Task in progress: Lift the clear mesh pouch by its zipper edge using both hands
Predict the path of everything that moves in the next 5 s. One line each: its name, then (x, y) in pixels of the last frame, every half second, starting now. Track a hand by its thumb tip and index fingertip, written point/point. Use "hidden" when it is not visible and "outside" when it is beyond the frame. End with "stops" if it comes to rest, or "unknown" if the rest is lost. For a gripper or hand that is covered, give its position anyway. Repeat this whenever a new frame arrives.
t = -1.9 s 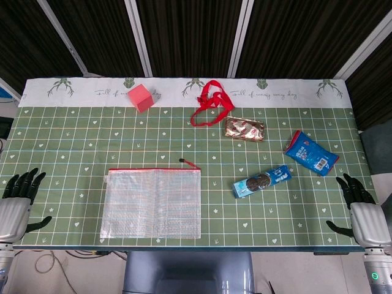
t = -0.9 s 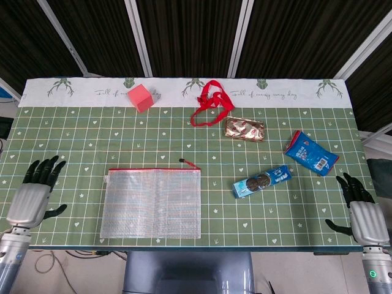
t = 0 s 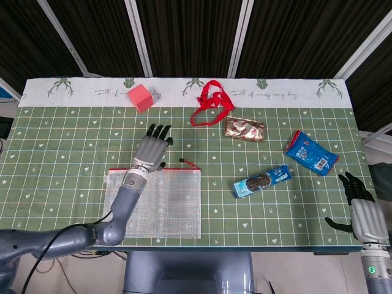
clear mesh pouch with red zipper: (152, 203) (152, 203) (152, 203) (152, 203) (154, 200) (165, 194) (178, 187) (184, 185) stops
left robot hand: (165, 164)/(171, 143) (180, 162)/(187, 147) (187, 162)/(194, 151) (189, 162)/(194, 156) (195, 157)/(201, 151) (209, 152)/(214, 143) (219, 147)/(223, 139) (223, 145)/(227, 137) stops
right robot hand: (325, 218)/(339, 175) (326, 218)/(340, 175) (326, 217)/(341, 175) (326, 217)/(341, 175) (320, 215)/(337, 172) (301, 202)/(313, 168) (257, 176)/(264, 152) (224, 167)/(231, 150) (215, 163)/(222, 151) (218, 158)/(222, 152) (221, 157)/(223, 153)

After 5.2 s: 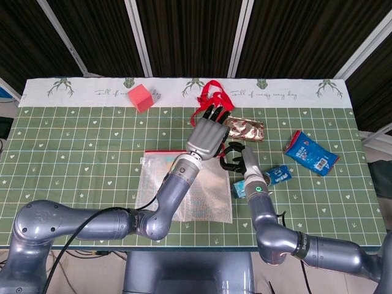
clear mesh pouch with red zipper: (184, 186) (186, 184) (192, 181) (200, 178) (208, 176) (211, 166) (212, 154) (211, 144) (211, 142) (217, 137) (215, 140)
left robot hand: (222, 145)/(225, 137) (218, 143)/(221, 136) (210, 145)/(213, 141) (204, 145)/(206, 144) (199, 143)/(202, 143) (185, 138)/(187, 137) (163, 132)/(165, 131) (138, 127)/(140, 126) (130, 124)/(133, 125) (133, 138)/(138, 101) (122, 159)/(126, 113)
right robot hand: (221, 157)/(223, 154) (220, 154)/(222, 151) (223, 149)/(224, 145) (227, 142)/(228, 138) (233, 136)/(235, 132) (246, 129)/(249, 125) (259, 124)/(262, 120) (266, 122)/(268, 119) (268, 122)/(270, 118) (253, 136)/(277, 108) (264, 156)/(288, 118)

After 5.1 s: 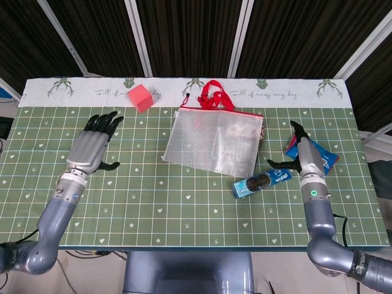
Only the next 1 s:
left robot hand: (119, 164)/(123, 117) (79, 192)/(77, 146) (39, 220)/(30, 176)
right robot hand: (268, 160)/(291, 121) (297, 191)/(314, 150) (327, 222)/(336, 178)

